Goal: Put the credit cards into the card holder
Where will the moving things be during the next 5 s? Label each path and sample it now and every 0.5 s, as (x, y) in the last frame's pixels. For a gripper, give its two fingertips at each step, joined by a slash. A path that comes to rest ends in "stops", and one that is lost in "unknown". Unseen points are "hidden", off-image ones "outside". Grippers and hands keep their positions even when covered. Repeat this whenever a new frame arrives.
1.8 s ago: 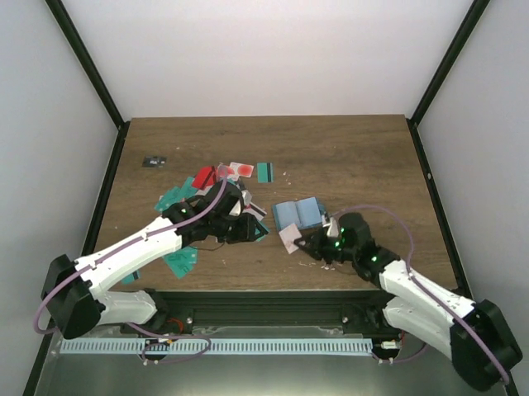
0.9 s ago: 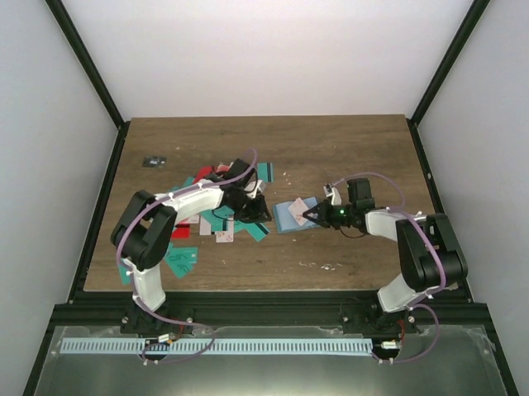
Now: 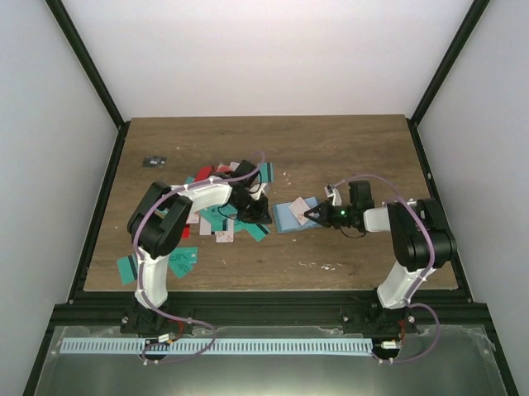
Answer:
pale pink card: (299, 211) (298, 213) (289, 213) (287, 214) (286, 213) (286, 212) (288, 213) (292, 212) (293, 212) (290, 213) (287, 214)
robot's right gripper: (305, 214)/(306, 214) (303, 217)/(303, 218) (295, 218)/(295, 218) (292, 219)/(292, 219) (287, 220)/(288, 220) (285, 216)/(291, 219) (282, 213)/(296, 218) (281, 211)/(298, 215) (280, 207)/(301, 209) (278, 211)/(297, 212) (274, 211)/(293, 213)

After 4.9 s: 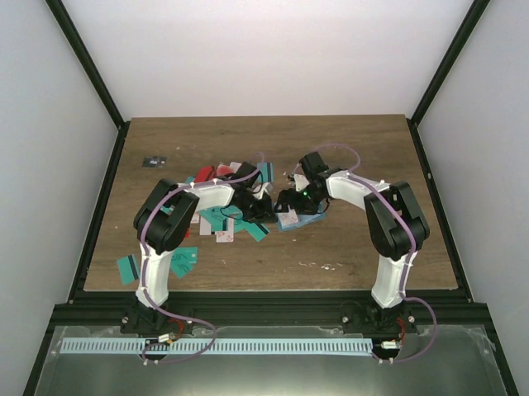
teal card: (184, 256) (184, 256) (184, 256) (186, 258) (190, 260) (218, 262) (249, 263) (253, 263) (257, 265) (261, 273) (262, 282)
robot's left gripper: (275, 221)/(276, 220) (271, 219)/(273, 219) (236, 208)/(244, 206) (162, 238)/(175, 229) (169, 255)/(182, 246) (197, 264)/(210, 256) (232, 268)/(244, 263) (234, 255)/(249, 253) (242, 250)/(254, 252) (253, 262)/(265, 265) (262, 271)/(273, 274)
robot's right gripper: (274, 211)/(293, 213) (273, 212)/(294, 214) (275, 202)/(297, 203) (275, 224)/(296, 228) (280, 231)/(300, 235) (282, 234)/(302, 240) (277, 249)/(297, 256) (285, 255)/(303, 265) (280, 276)/(299, 288) (279, 276)/(298, 289) (273, 278)/(291, 291)

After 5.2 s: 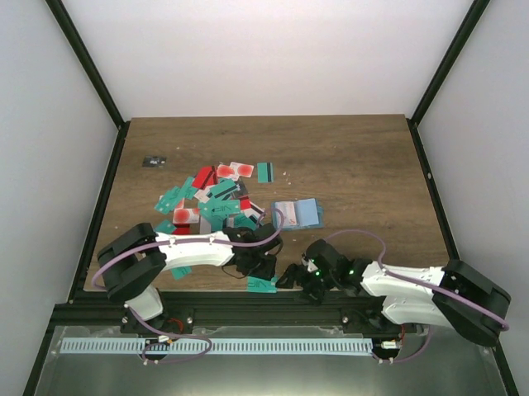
robot's left gripper: (262, 274)/(273, 276) (257, 270)/(271, 273) (240, 276)/(252, 279) (240, 276)/(252, 280) (240, 277)/(251, 280) (240, 277)/(251, 280) (245, 279)/(256, 282) (253, 260)/(263, 263) (251, 268)/(261, 271) (255, 278)/(264, 282) (258, 281)/(267, 284)
robot's right gripper: (276, 286)/(294, 298) (274, 288)/(289, 299) (269, 289)/(281, 299) (266, 288)/(275, 296) (265, 288)/(271, 293) (266, 287)/(271, 290) (268, 291)/(275, 295) (270, 293)/(279, 299) (267, 290)/(276, 297) (264, 287)/(272, 294) (265, 287)/(271, 293)

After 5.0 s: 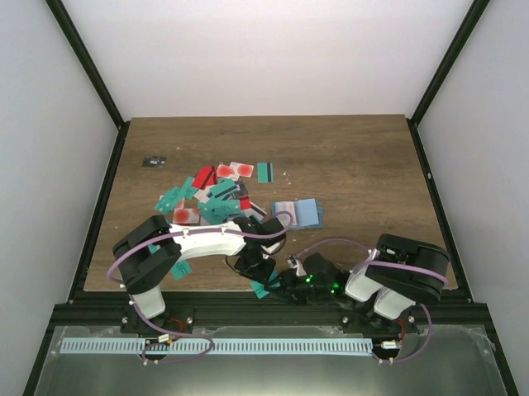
teal card: (265, 284) (271, 286) (275, 288) (281, 263) (287, 236) (294, 209) (291, 198) (290, 198) (290, 198) (289, 198) (292, 204)
robot's left gripper: (258, 281)/(267, 284) (263, 285)/(272, 288) (266, 290)/(274, 292) (267, 291)/(276, 293) (250, 259)/(260, 259) (246, 213)/(254, 212) (270, 193)/(275, 192) (276, 194)/(279, 194) (284, 199)/(284, 199) (284, 199)/(284, 199) (288, 204)/(288, 204)
robot's right gripper: (265, 287)/(271, 293) (273, 286)/(278, 291) (277, 288)/(280, 291) (279, 286)/(279, 286) (282, 268)/(282, 268) (294, 213)/(295, 213) (294, 200)/(294, 200) (293, 201)/(293, 201) (293, 200)/(293, 200) (309, 187)/(317, 192) (319, 203)/(327, 208)

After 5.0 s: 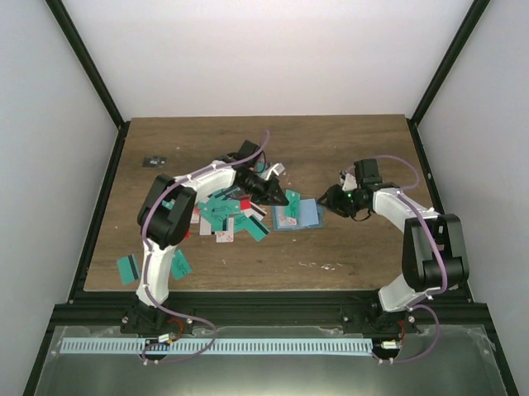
teal card: (292, 204) (294, 211) (296, 212) (299, 211) (301, 210) (302, 212) (304, 215) (304, 215) (305, 215) (303, 215) (297, 215)
robot's left gripper: (287, 204)/(287, 204) (289, 210)/(289, 210) (291, 210)/(291, 210) (293, 210)/(293, 210) (298, 210)/(298, 210) (298, 211)/(298, 211) (297, 215)/(297, 215) (298, 216)/(298, 216) (298, 215)/(299, 214) (294, 214)/(302, 213) (287, 208)/(295, 208)
robot's right gripper: (319, 202)/(327, 207) (321, 210)/(325, 212) (318, 220)/(320, 221) (317, 220)/(318, 221) (315, 224)/(316, 225) (315, 223)/(316, 224) (315, 223)/(316, 224) (314, 223)/(316, 224) (315, 223)/(316, 224) (317, 221)/(319, 222) (314, 218)/(319, 221)

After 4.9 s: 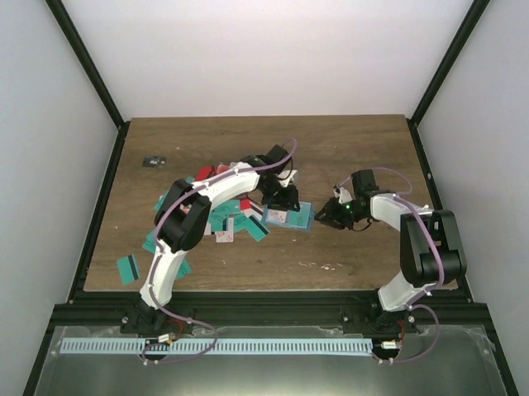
blue card holder: (288, 215) (288, 215) (286, 215) (285, 214) (285, 214) (286, 214) (286, 216) (285, 222) (281, 233) (279, 236) (279, 236)
pale pink card: (278, 212) (278, 213) (276, 213) (275, 213) (274, 213) (277, 216) (279, 221) (279, 227) (274, 238) stops
teal card: (297, 215) (298, 215) (296, 214) (294, 214) (294, 214) (296, 210) (297, 209) (297, 214) (293, 225) (290, 228) (290, 228)
robot's left gripper: (287, 209)/(297, 209) (289, 204)/(291, 204) (288, 208)/(289, 208) (287, 209)/(288, 209) (287, 209)/(288, 209) (287, 211)/(287, 211) (288, 214)/(289, 214) (288, 220)/(288, 220) (283, 233)/(284, 233) (280, 228)/(284, 229) (266, 222)/(271, 222)
robot's right gripper: (315, 218)/(320, 221) (309, 218)/(313, 223) (306, 217)/(310, 222) (304, 214)/(308, 219) (299, 213)/(304, 219) (302, 204)/(306, 210) (298, 190)/(301, 196) (315, 178)/(316, 182) (307, 194)/(315, 196) (299, 217)/(312, 216) (287, 228)/(302, 220)

